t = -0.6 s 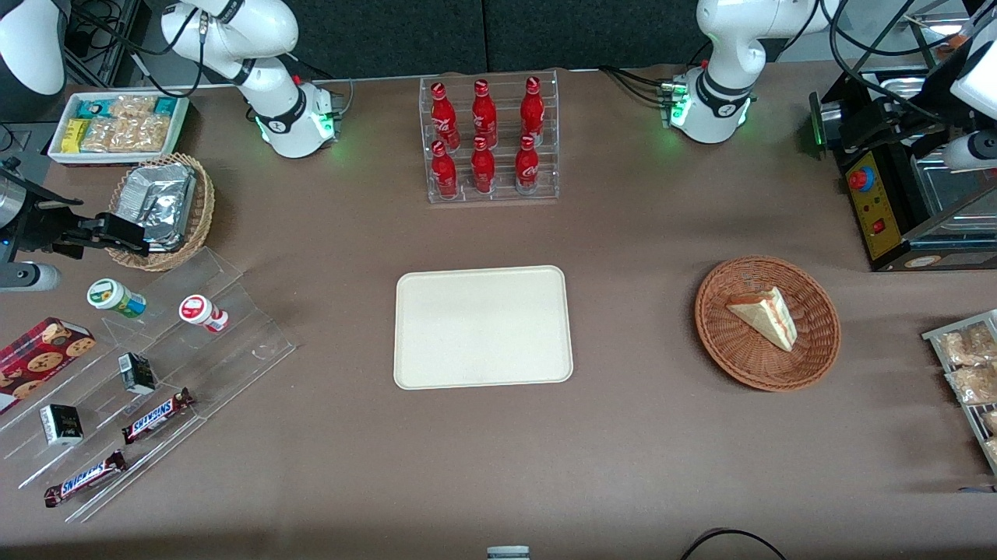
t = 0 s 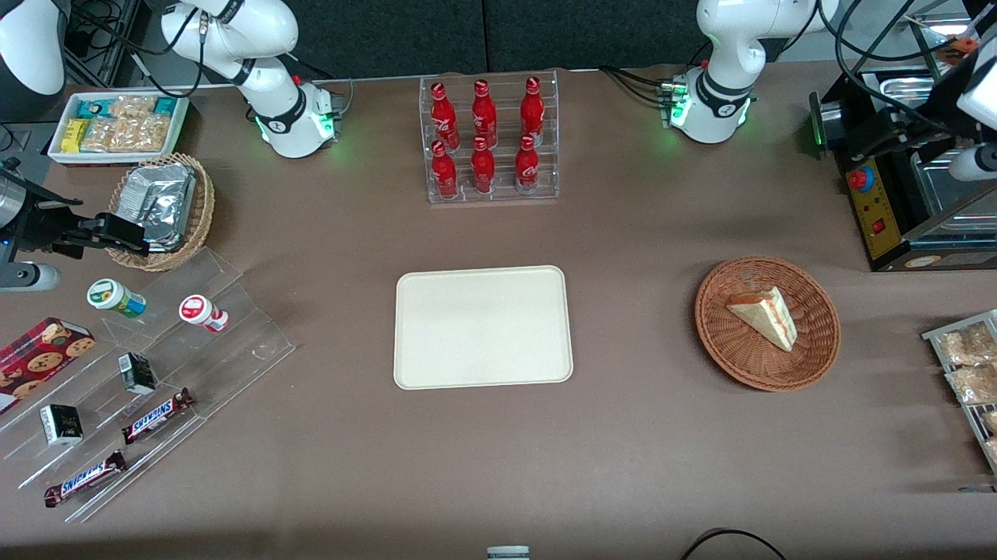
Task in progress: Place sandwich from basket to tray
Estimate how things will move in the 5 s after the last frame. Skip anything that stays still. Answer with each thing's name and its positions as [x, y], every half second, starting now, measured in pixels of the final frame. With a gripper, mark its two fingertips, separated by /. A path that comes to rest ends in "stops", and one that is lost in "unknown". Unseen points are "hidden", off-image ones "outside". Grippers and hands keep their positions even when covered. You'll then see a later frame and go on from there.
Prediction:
triangular sandwich: [765, 317] [765, 317] [765, 317] [765, 317] [765, 317] [765, 317] [765, 317] [771, 310] [782, 298] [764, 277] [669, 271]
gripper: [848, 166]/[918, 157] [840, 234]/[895, 206] [800, 301]/[829, 263] [778, 310]/[798, 274] [778, 317]/[794, 282] [768, 325]/[782, 291] [757, 323]/[772, 290] [756, 311]/[763, 298] [777, 285]/[782, 278] [755, 256]/[761, 250] [665, 244]/[672, 240]

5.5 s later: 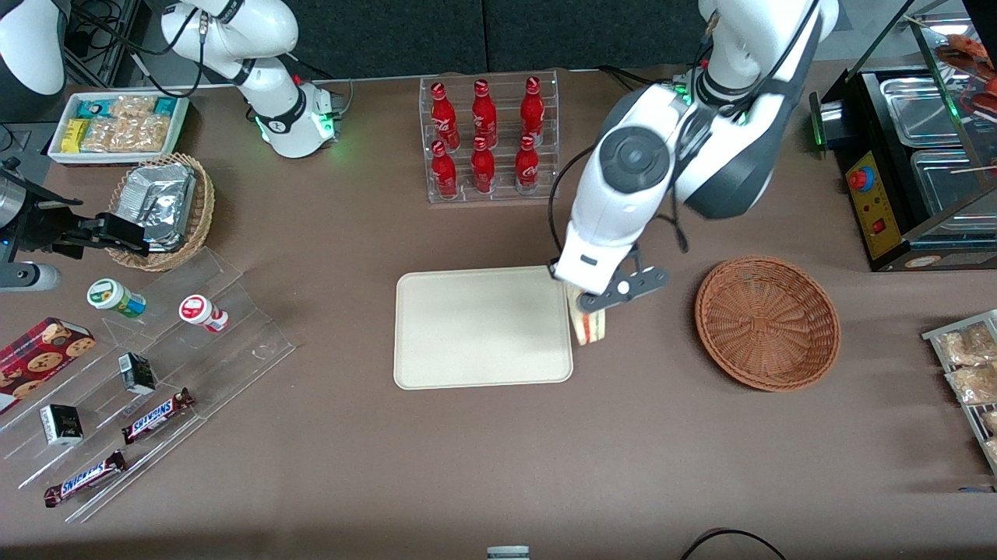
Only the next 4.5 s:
triangular sandwich: [586, 311] [552, 335] [530, 339] [514, 334] [507, 327] stops
gripper: [577, 279]/[585, 276] [548, 309]/[555, 307] [518, 314]/[525, 313] [513, 314]/[520, 313] [505, 307]/[512, 306] [490, 309]/[524, 305] [498, 292]/[546, 281] [609, 275]/[665, 255] [749, 225]/[813, 204] [840, 200]/[911, 187]

